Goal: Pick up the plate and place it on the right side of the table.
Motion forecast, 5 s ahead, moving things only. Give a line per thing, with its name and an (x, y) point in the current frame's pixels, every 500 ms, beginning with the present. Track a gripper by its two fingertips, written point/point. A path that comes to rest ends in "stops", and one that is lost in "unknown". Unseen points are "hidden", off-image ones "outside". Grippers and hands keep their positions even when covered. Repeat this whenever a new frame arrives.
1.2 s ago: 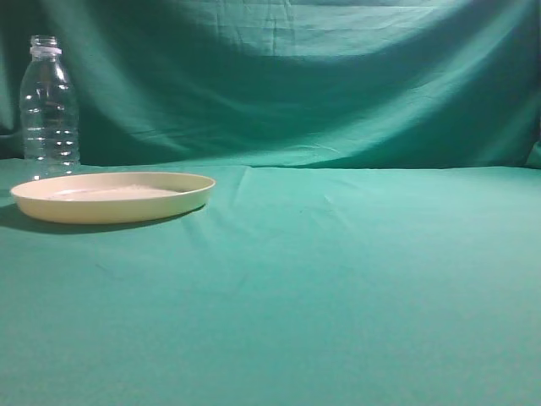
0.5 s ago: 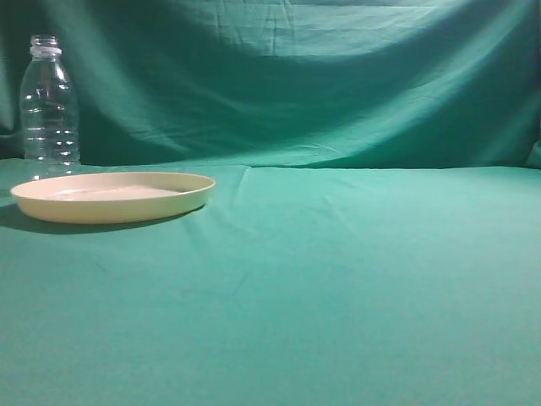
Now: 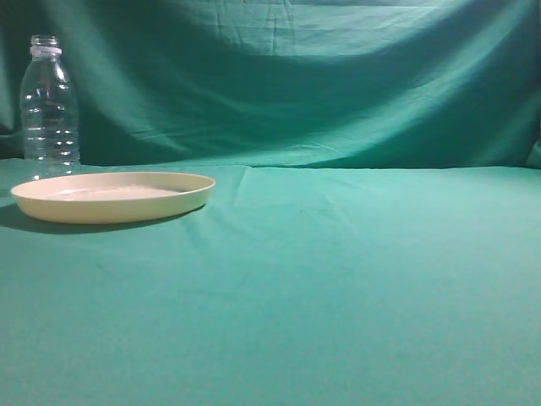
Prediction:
cream round plate: (113, 197) (113, 197) (113, 197) (113, 197) (113, 197) (113, 197) (201, 189) (293, 180) (380, 181) (458, 199) (493, 207)
black robot gripper: outside outside outside (194, 0)/(256, 59) (180, 144)/(237, 150) (178, 190)/(228, 190) (268, 175)/(300, 175) (361, 158)/(376, 157) (417, 147)/(422, 147) outside outside

